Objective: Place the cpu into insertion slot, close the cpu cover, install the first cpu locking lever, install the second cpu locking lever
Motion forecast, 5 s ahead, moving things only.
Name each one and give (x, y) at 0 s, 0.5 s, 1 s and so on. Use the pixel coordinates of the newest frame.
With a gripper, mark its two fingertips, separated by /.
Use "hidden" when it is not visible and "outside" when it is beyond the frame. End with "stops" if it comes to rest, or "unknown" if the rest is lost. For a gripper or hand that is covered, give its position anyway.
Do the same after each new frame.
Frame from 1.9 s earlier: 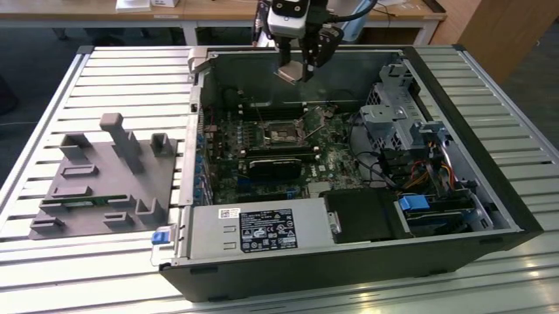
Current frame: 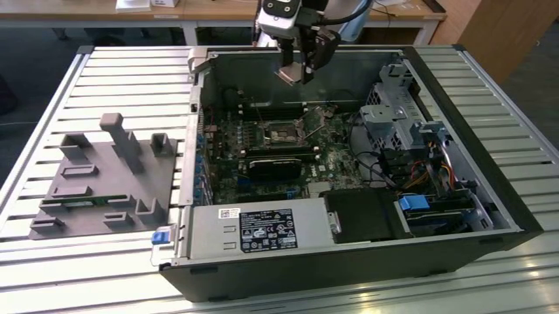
gripper: (304, 89)/(287, 75) (304, 89)/(288, 75) (304, 90)/(288, 75) (304, 90)/(289, 75) (303, 91)/(290, 76) (303, 93)/(290, 77) (302, 94)/(292, 78) (302, 96)/(292, 79) (302, 98)/(293, 82) stops

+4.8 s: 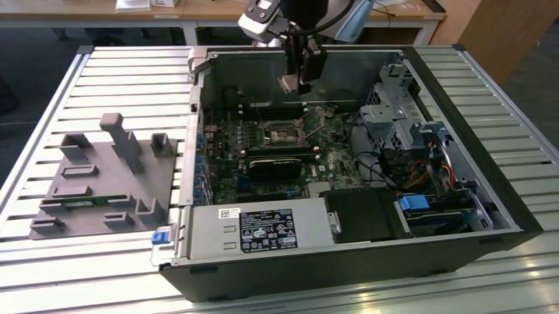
silver CPU chip: (292, 83) (291, 85) (291, 87) (291, 90) (290, 92) (289, 93) (288, 95) (288, 95) (288, 96) stops
gripper: (301, 100)/(293, 84) (300, 102)/(293, 86) (299, 104)/(293, 88) (299, 108)/(293, 91) (298, 109)/(292, 93) (297, 110)/(293, 94) (297, 112)/(293, 96) (296, 113)/(292, 96) (296, 113)/(292, 96) (296, 114)/(292, 98) (294, 117)/(291, 101)

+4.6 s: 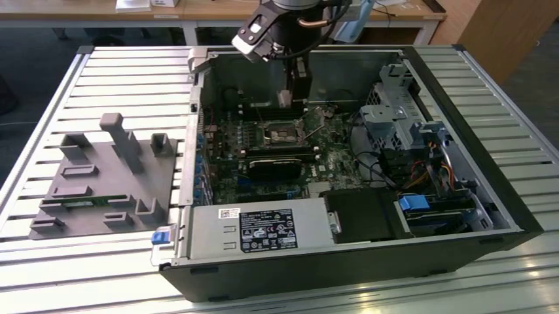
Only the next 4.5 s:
silver CPU chip: (287, 98) (286, 100) (285, 103) (285, 107) (284, 109) (284, 111) stops
gripper: (296, 115)/(292, 98) (294, 118)/(290, 101) (293, 120)/(289, 103) (292, 123)/(289, 106) (292, 125)/(288, 109) (292, 126)/(288, 110) stops

